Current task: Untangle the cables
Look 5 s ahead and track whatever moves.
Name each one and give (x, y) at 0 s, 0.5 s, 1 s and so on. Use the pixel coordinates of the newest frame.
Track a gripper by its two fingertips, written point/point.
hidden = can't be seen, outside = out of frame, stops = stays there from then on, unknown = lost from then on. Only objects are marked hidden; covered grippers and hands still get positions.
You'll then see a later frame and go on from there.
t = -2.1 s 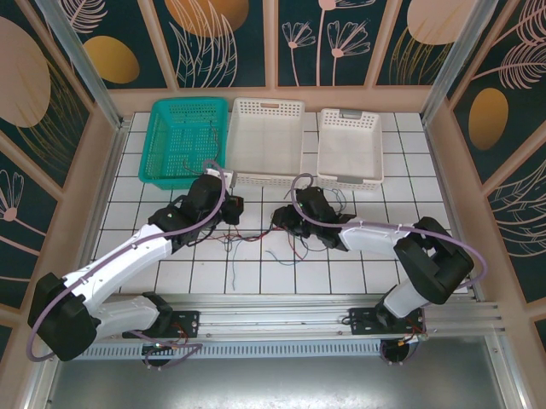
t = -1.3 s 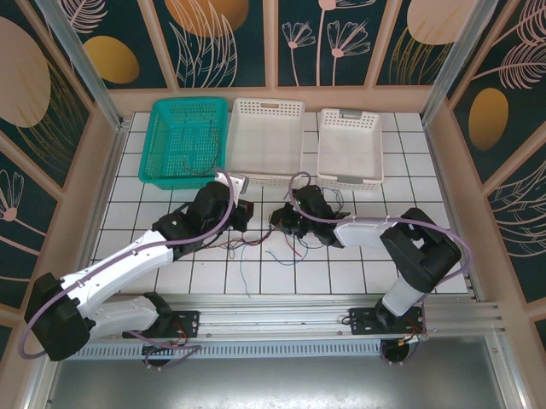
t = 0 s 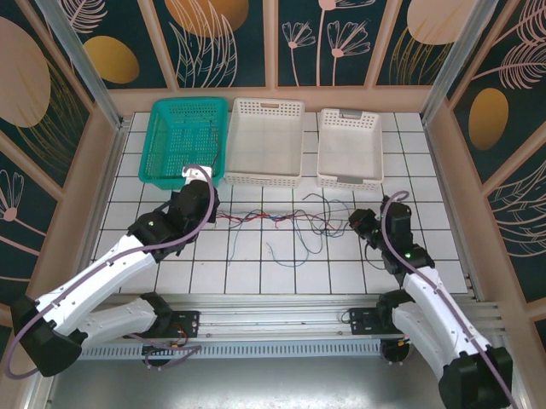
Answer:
black cable: (313, 219) (346, 205) (377, 189) (384, 186) (374, 157) (361, 139) (354, 132) (356, 125) (360, 104) (358, 112) (354, 137)
red cable: (234, 219) (227, 224) (229, 224) (226, 228) (233, 230) stops
red cable: (275, 220) (268, 223) (264, 222) (263, 225) (266, 227) stops
black cable: (302, 216) (296, 221) (291, 225) (289, 228) (291, 229) stops
blue cable: (282, 239) (273, 240) (267, 237) (261, 240) (263, 241) stops
blue cable: (293, 224) (289, 227) (286, 230) (282, 235) (287, 237) stops
robot's left gripper: (200, 191)/(201, 191) (192, 197)/(193, 198) (188, 197)/(189, 198) (195, 201)/(196, 201) (207, 204)/(208, 204) (211, 203)/(212, 204) stops
robot's right gripper: (352, 215)/(352, 215) (386, 199)/(386, 199) (416, 170)/(416, 170) (406, 155)/(406, 155) (399, 111)/(399, 111) (389, 73)/(389, 73) (381, 54)/(381, 54) (384, 43)/(384, 43) (386, 25)/(386, 25) (382, 39)/(382, 39) (360, 110)/(360, 110)

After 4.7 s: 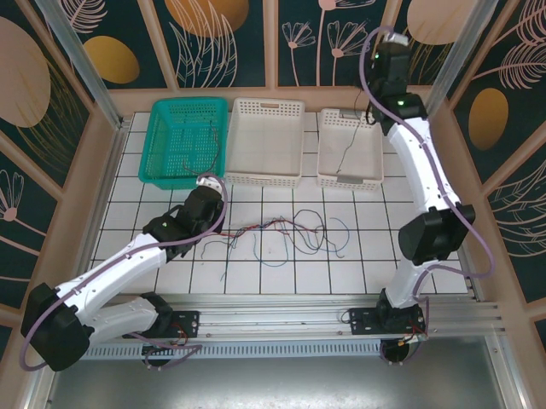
black cable: (355, 126) (354, 144) (352, 153) (351, 155) stops
robot's right gripper: (371, 65)/(371, 65) (359, 117)/(359, 117) (348, 127)/(348, 127) (346, 141)/(346, 141) (348, 142)/(351, 144) (348, 136)/(356, 140) (350, 130)/(359, 136) (295, 174)/(308, 176) (278, 228)/(287, 227) (295, 236)/(303, 237) (294, 244)/(303, 244)

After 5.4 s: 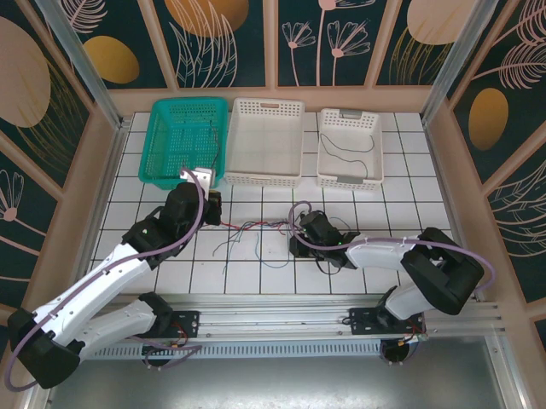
red cable: (231, 223) (224, 218) (216, 209) (210, 207) (203, 206) (204, 205) (215, 207) (227, 209) (230, 210) (229, 211) (222, 203)
red cable: (267, 225) (263, 224) (261, 215) (253, 214) (244, 213) (243, 213) (252, 216) (262, 219) (265, 222) (265, 226) (267, 217)
black cable: (296, 230) (295, 229) (308, 222) (316, 225) (324, 229) (328, 231) (326, 233) stops
blue cable: (267, 242) (267, 242) (275, 242) (279, 236) (283, 230) stops
blue cable: (292, 235) (289, 234) (303, 226) (313, 233) (324, 241) (330, 245) stops
robot's left gripper: (215, 193)/(216, 193) (203, 185)/(205, 185) (183, 178)/(184, 178) (169, 170)/(170, 170) (158, 166)/(159, 166) (177, 164)/(178, 164) (207, 170)/(208, 170) (209, 170)/(210, 170) (209, 172)/(210, 172) (207, 171)/(208, 171) (187, 166)/(188, 166)
robot's right gripper: (293, 244)/(297, 244) (299, 238)/(299, 238) (335, 225)/(335, 225) (358, 224)/(358, 224) (366, 226)/(366, 226) (348, 223)/(348, 223) (313, 199)/(326, 203) (283, 216)/(297, 215) (270, 234)/(283, 229) (272, 242)/(276, 240) (289, 228)/(289, 228)

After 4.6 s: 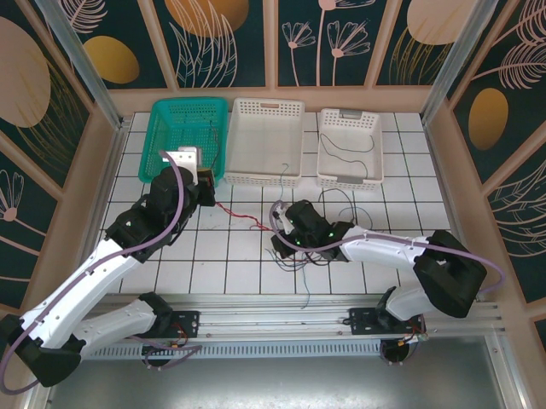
red cable: (229, 211) (220, 201) (201, 196) (196, 179) (191, 154) (189, 136) (196, 143) (202, 151) stops
red cable: (264, 227) (269, 215) (301, 208) (312, 217) (312, 217) (311, 218) (308, 219) (305, 220) stops
robot's left gripper: (206, 171)/(207, 171) (180, 166)/(181, 166) (160, 159)/(162, 159) (156, 142)/(157, 141) (144, 108)/(146, 107) (138, 111)/(139, 110) (159, 138)/(160, 138) (166, 151)/(167, 151) (169, 153)/(170, 153) stops
robot's right gripper: (274, 241)/(275, 241) (301, 223)/(301, 223) (315, 222)/(315, 222) (318, 222)/(318, 222) (315, 220)/(315, 220) (310, 223)/(310, 223) (305, 225)/(305, 225) (304, 227)/(304, 227) (302, 229)/(302, 229) stops

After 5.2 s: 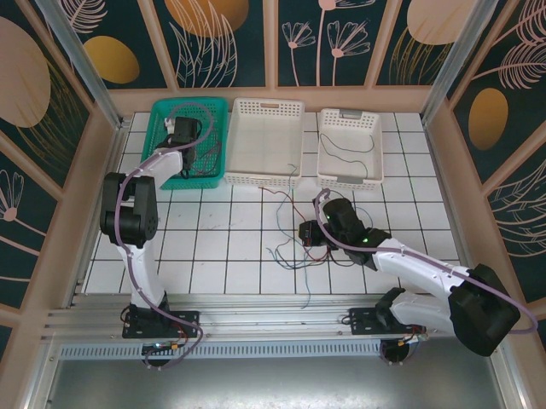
red cable: (200, 150) (199, 151) (197, 151) (195, 152) (195, 152) (191, 148) stops
red cable: (302, 222) (302, 222) (301, 222) (301, 221) (300, 220) (299, 220) (298, 221) (296, 223) (293, 224) (290, 226) (287, 229)
robot's left gripper: (167, 152)/(174, 151) (161, 148)/(178, 146) (166, 146)/(171, 146) (170, 154)/(171, 154) (170, 162)/(176, 161) (154, 142)/(180, 138) (148, 139)/(177, 133) (129, 140)/(159, 130) (122, 141)/(152, 128) (119, 143)/(148, 129) (134, 147)/(164, 137)
robot's right gripper: (300, 229)/(300, 229) (299, 230)/(299, 230) (299, 229)/(299, 229) (299, 229)/(299, 229) (297, 227)/(297, 227) (296, 226)/(296, 226) (295, 226)/(295, 226) (292, 228)/(292, 228) (288, 231)/(288, 231) (286, 234)/(286, 234) (285, 235)/(285, 235)

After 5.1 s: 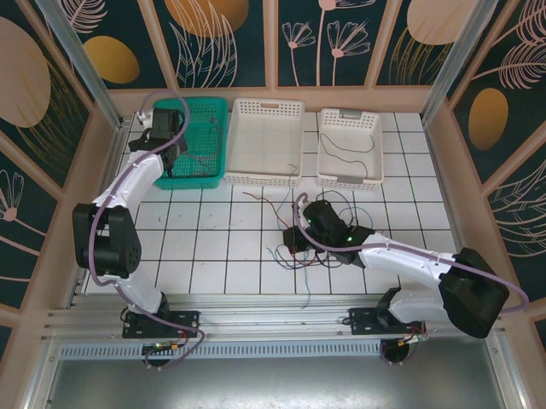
red cable: (192, 149) (189, 146) (186, 143) (172, 140) (176, 144) (184, 150) (191, 155) stops
red cable: (287, 229) (285, 231) (283, 232) (281, 232) (274, 231) (264, 238) (253, 250) stops
robot's left gripper: (140, 149)/(169, 139) (133, 161)/(161, 155) (105, 152)/(132, 137) (91, 151)/(119, 127) (110, 142)/(140, 121) (133, 151)/(163, 136) (139, 150)/(169, 136) (145, 150)/(176, 137) (146, 153)/(176, 141) (144, 160)/(175, 149) (148, 163)/(179, 152)
robot's right gripper: (284, 237)/(284, 237) (281, 237)/(281, 237) (280, 238)/(280, 238) (276, 238)/(276, 238) (268, 229)/(268, 229) (251, 216)/(262, 211) (217, 182)/(229, 171) (194, 178)/(202, 165) (197, 168)/(197, 168) (205, 181)/(213, 166) (185, 193)/(192, 175)

